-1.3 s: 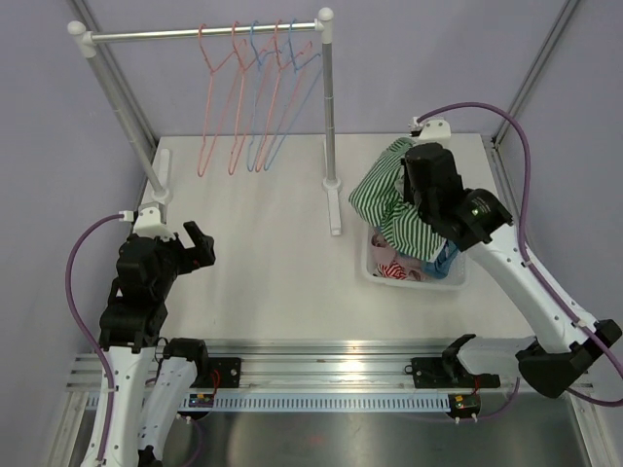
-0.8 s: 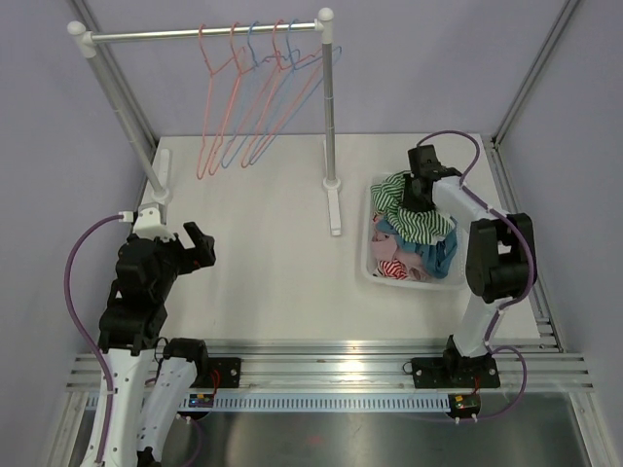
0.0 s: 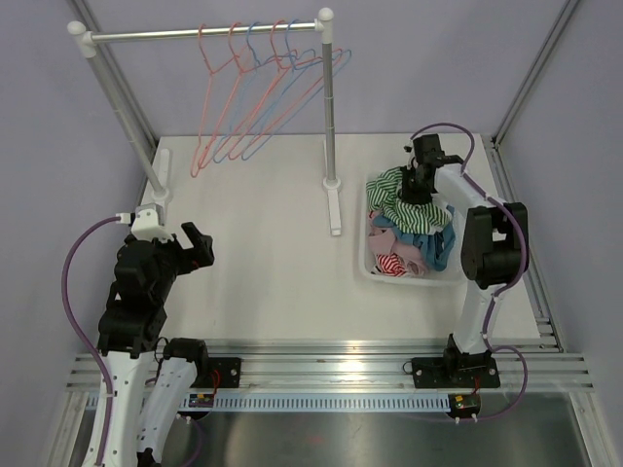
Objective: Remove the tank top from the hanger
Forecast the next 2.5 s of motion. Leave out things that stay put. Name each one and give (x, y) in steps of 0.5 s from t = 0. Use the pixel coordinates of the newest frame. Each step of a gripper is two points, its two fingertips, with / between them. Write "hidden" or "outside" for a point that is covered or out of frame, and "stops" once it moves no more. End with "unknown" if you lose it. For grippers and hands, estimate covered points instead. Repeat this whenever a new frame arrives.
robot's left gripper: (173, 245)/(209, 237) (170, 244)/(207, 236) (160, 236)/(198, 226) (136, 226)/(181, 218) (136, 253)/(181, 248) (138, 251)/(183, 247)
robot's right gripper: (402, 207)/(404, 207) (387, 203)/(410, 203) (405, 179)/(440, 180) (430, 193)/(473, 196) (464, 221)/(510, 225) (458, 224)/(503, 228)

